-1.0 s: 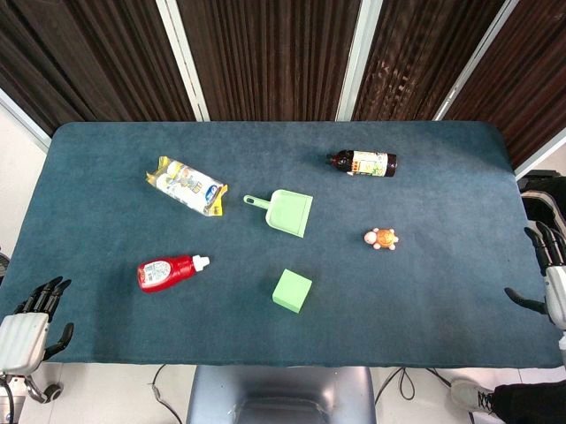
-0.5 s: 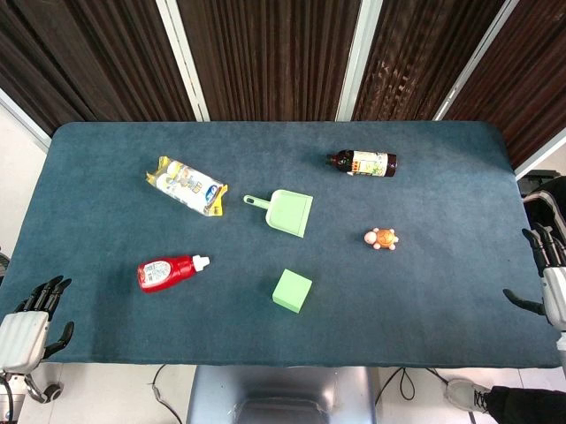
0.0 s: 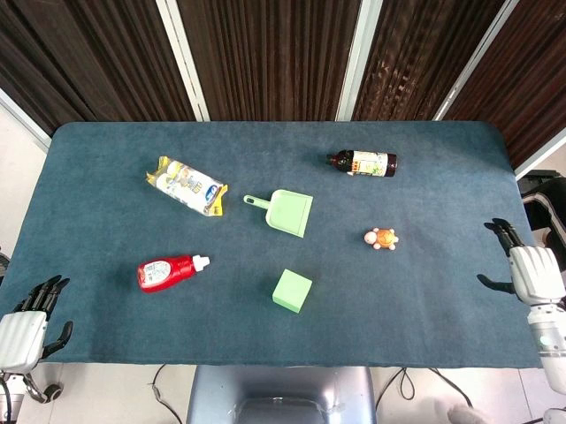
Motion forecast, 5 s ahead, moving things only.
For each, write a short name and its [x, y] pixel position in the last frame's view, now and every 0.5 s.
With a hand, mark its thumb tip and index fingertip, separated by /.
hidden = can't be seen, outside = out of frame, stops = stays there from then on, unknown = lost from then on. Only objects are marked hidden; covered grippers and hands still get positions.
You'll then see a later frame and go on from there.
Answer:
orange and pink toy turtle: [382, 238] [382, 238] [382, 238] [382, 238] [385, 235] [388, 233] [389, 227] [390, 229] [393, 235] stops
left robot hand: [71, 322]/[69, 279] [66, 323]/[65, 281] [62, 325]/[59, 282] stops
right robot hand: [478, 276]/[485, 224] [424, 257]/[422, 226] [397, 253]/[396, 226] [385, 248]/[385, 228] [388, 242]/[388, 229] [391, 243]/[391, 220] [389, 246]/[389, 203] [386, 246]/[385, 219] [386, 248]/[387, 227] [386, 250]/[387, 234] [388, 249]/[387, 221]

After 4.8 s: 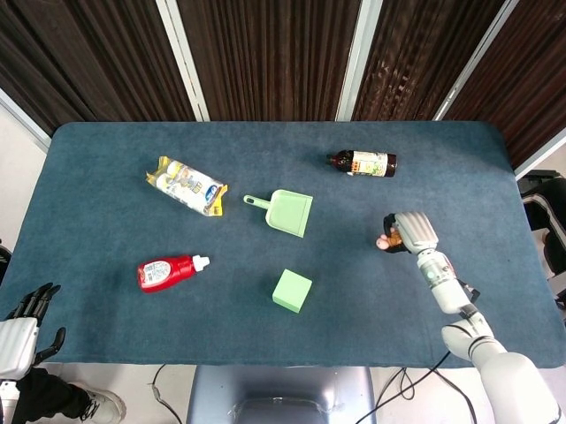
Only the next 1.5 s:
right robot hand: [386, 250]/[387, 235] [391, 246]/[387, 200] [417, 261]/[415, 205] [483, 282]/[493, 223]

